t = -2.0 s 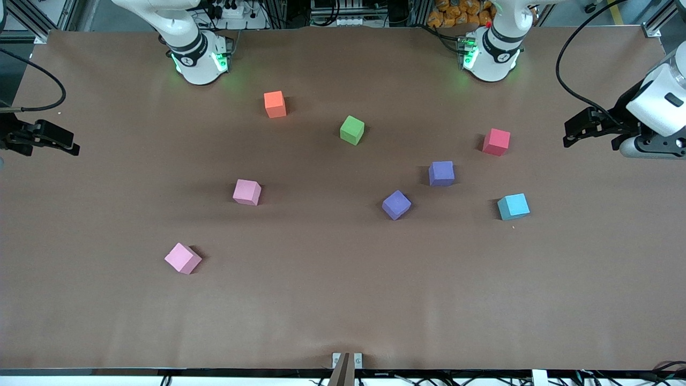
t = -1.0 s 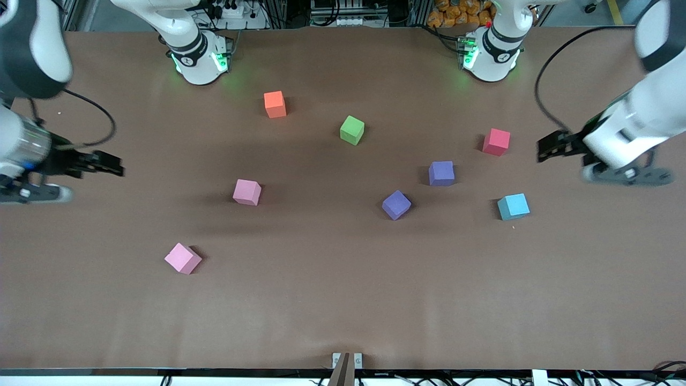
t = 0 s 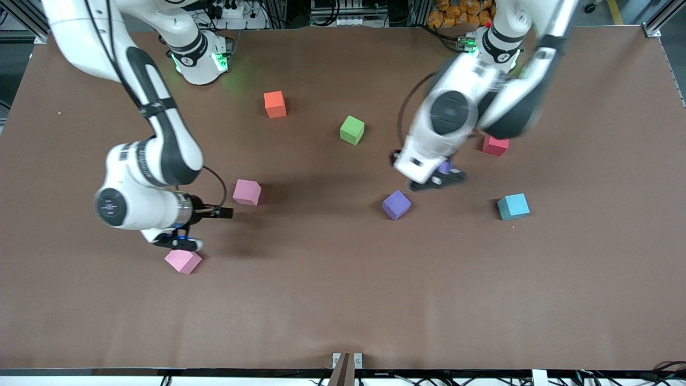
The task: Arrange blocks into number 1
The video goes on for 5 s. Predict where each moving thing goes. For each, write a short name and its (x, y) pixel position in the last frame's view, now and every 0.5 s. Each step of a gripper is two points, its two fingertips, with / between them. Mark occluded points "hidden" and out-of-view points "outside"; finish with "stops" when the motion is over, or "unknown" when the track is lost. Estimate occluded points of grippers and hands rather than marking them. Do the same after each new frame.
green cube: (352, 131) hidden hidden hidden (352, 131) (352, 131) (352, 131) hidden (341, 141) (331, 156) (329, 161)
pink cube: (247, 192) (247, 192) (247, 192) (247, 192) (247, 192) (246, 195) (245, 198) (240, 205) (237, 211) (245, 212) (255, 208)
robot's left gripper: (403, 164)/(436, 158) (350, 152)/(375, 138) (334, 147)/(354, 128) (341, 138)/(357, 117) (346, 138)/(361, 117) (346, 137)/(361, 117) (348, 136)/(360, 118) (343, 132)/(357, 123) (328, 143)/(346, 140) (319, 159)/(337, 160) (313, 157)/(339, 159)
robot's right gripper: (202, 209)/(230, 212) (219, 201)/(245, 206) (226, 196)/(253, 200) (229, 195)/(256, 199) (229, 191)/(255, 195) (236, 191)/(253, 193) (236, 194)/(252, 197) (230, 203)/(247, 205) (227, 210)/(243, 215) (236, 210)/(253, 215) (245, 206)/(262, 211)

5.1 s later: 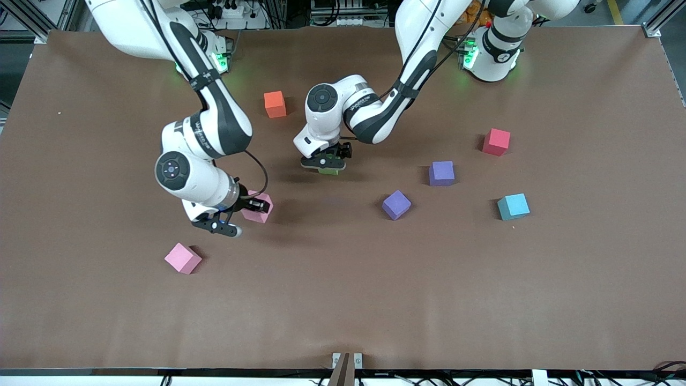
pink cube: (256, 207) (263, 201) (293, 191) (315, 185) (322, 183) (327, 182) stops
robot's left gripper: (313, 157)/(340, 159) (325, 164)/(353, 162) (370, 204)/(395, 188) (391, 222)/(411, 201) (384, 219)/(402, 198) (385, 217)/(404, 196) (386, 215)/(405, 194) (387, 215)/(406, 194) (387, 212)/(405, 192) (388, 212)/(405, 193) (385, 206)/(398, 193)
robot's right gripper: (247, 205)/(264, 210) (255, 199)/(272, 202) (288, 183)/(305, 184) (307, 183)/(324, 182) (315, 183)/(332, 183) (318, 179)/(335, 179) (320, 177)/(338, 177) (319, 177)/(341, 177) (306, 185)/(334, 188) (230, 218)/(254, 232) (192, 226)/(209, 247)

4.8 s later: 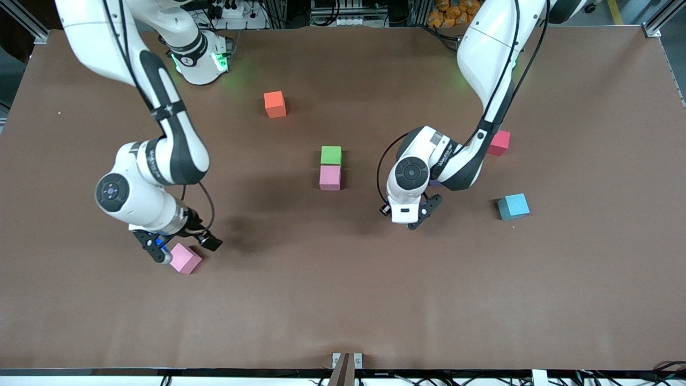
pink cube: (183, 258) (183, 258) (183, 258) (183, 258) (183, 258) (185, 259) (190, 259) (208, 250) (229, 237) (248, 227) (272, 221)
purple cube: hidden hidden hidden (333, 113) (333, 125) (333, 133) (333, 137) hidden hidden hidden hidden
robot's left gripper: (390, 209)/(402, 196) (366, 178)/(381, 168) (328, 115)/(346, 110) (320, 114)/(336, 112) (322, 127)/(338, 126) (325, 133)/(341, 131) (325, 137)/(341, 135) (325, 141)/(341, 140) (317, 141)/(342, 139) (320, 138)/(347, 133) (368, 166)/(396, 154)
robot's right gripper: (200, 223)/(219, 243) (182, 233)/(198, 255) (169, 243)/(187, 263) (168, 245)/(186, 264) (172, 244)/(190, 263) (175, 244)/(192, 262) (181, 250)/(194, 262) (204, 240)/(222, 248) (223, 228)/(243, 233) (233, 220)/(253, 223) (261, 216)/(281, 217)

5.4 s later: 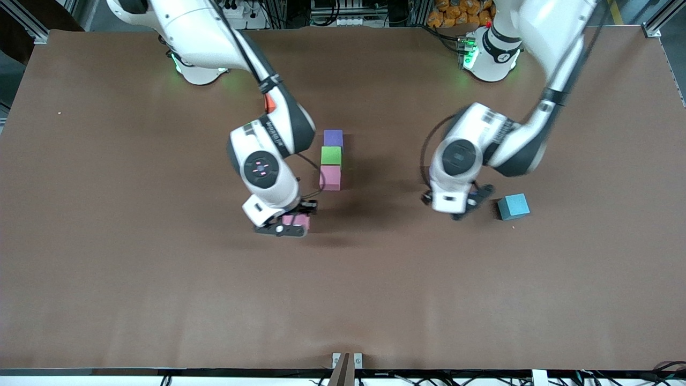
pink cube: (297, 219) (311, 210) (325, 201) (331, 197) stops
purple cube: hidden hidden (442, 174) (442, 174) (442, 174) (442, 174) hidden hidden (365, 112) (337, 101) (333, 113)
robot's left gripper: (434, 199)/(457, 179) (461, 201)/(484, 184) (437, 183)/(463, 172) (430, 178)/(457, 172) (425, 178)/(452, 173) (429, 179)/(447, 175) (427, 179)/(445, 176) (397, 160)/(414, 156) (352, 112)/(369, 109) (325, 98)/(342, 97) (322, 113)/(339, 112)
robot's right gripper: (289, 211)/(309, 212) (317, 198)/(336, 199) (323, 195)/(342, 196) (321, 196)/(340, 198) (322, 193)/(341, 194) (321, 191)/(341, 193) (314, 195)/(342, 197) (264, 211)/(296, 215) (174, 197)/(211, 201) (81, 178)/(121, 177) (45, 164)/(89, 163)

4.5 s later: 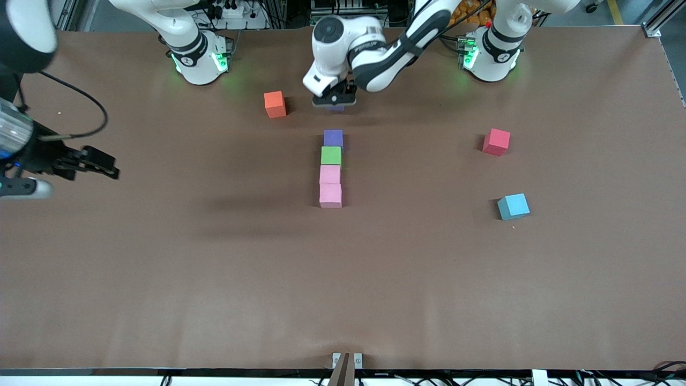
purple cube: (336, 101) (333, 113) hidden hidden hidden hidden hidden (331, 128) stops
robot's left gripper: (325, 99)/(342, 98) (322, 113)/(339, 112) (324, 119)/(341, 117) (325, 126)/(341, 124) (323, 129)/(339, 127) (321, 131)/(341, 128) (320, 128)/(346, 124) (321, 122)/(347, 116) (339, 139)/(367, 128) (409, 188)/(440, 171) (496, 207)/(531, 193)
robot's right gripper: (78, 177)/(118, 176) (43, 164)/(88, 163) (29, 143)/(76, 142) (22, 148)/(70, 145) (28, 151)/(74, 151) stops

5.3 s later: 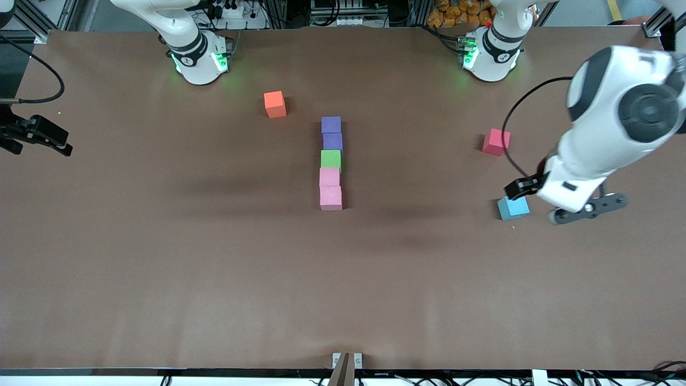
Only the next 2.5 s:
robot's left gripper: (515, 197)/(553, 186) (569, 176)/(611, 169) (579, 132)/(627, 130) (560, 127)/(606, 128) (567, 137)/(613, 138) (562, 139)/(609, 139)

